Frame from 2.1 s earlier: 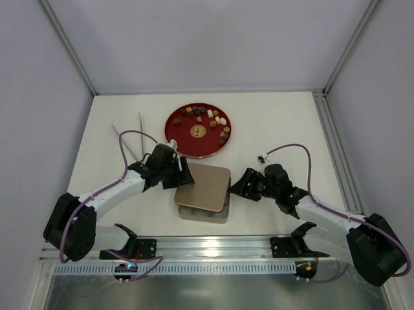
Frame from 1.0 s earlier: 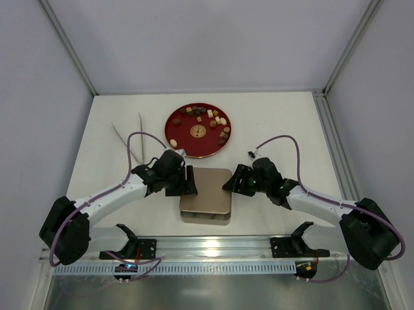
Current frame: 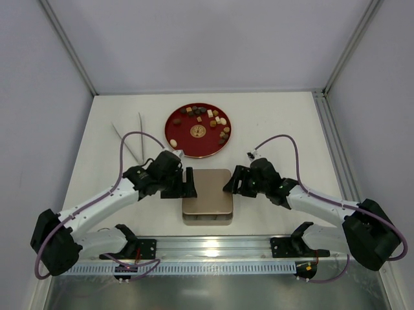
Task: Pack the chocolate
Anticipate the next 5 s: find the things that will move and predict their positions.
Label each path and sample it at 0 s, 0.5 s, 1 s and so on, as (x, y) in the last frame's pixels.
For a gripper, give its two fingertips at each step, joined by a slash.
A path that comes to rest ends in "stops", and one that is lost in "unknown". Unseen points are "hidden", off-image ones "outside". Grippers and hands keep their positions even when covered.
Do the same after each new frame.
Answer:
robot's left gripper: (179, 196)/(196, 195) (179, 202)/(189, 202) (196, 228)/(197, 228) (203, 232)/(203, 232) (197, 227)/(198, 227) (193, 220)/(193, 220) (183, 212)/(183, 212) (183, 202)/(183, 202) (184, 199)/(184, 199) (185, 201)/(185, 201) (188, 204)/(188, 204)
robot's right gripper: (224, 189)/(236, 191) (227, 175)/(242, 177) (219, 154)/(232, 152) (212, 161)/(223, 156) (210, 168)/(220, 162) (213, 172)/(223, 166) (220, 172)/(230, 168) (231, 182)/(242, 178) (234, 182)/(247, 178) (235, 182)/(247, 177) (236, 180)/(250, 175)

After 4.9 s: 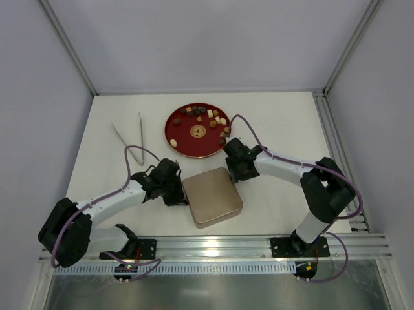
robot's left gripper: (187, 203)/(187, 203) (188, 201)/(189, 201) (186, 190)/(186, 190) (182, 194)/(182, 194) (188, 198)/(188, 198) (189, 202)/(189, 202) (189, 202)/(189, 202) (186, 197)/(186, 197) (174, 196)/(180, 195) (180, 199)/(192, 196) (186, 199)/(193, 197)

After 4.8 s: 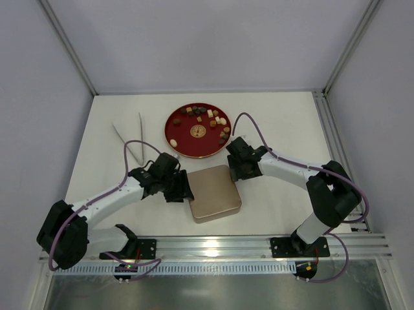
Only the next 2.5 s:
robot's left gripper: (184, 200)/(193, 198) (189, 197)/(195, 195) (187, 187)/(195, 185) (180, 178)/(191, 176) (171, 163)/(183, 162) (162, 165)/(175, 164)
robot's right gripper: (237, 178)/(252, 174) (238, 179)/(253, 175) (238, 178)/(253, 175) (245, 171)/(261, 170) (250, 148)/(270, 148) (258, 146)/(281, 147)

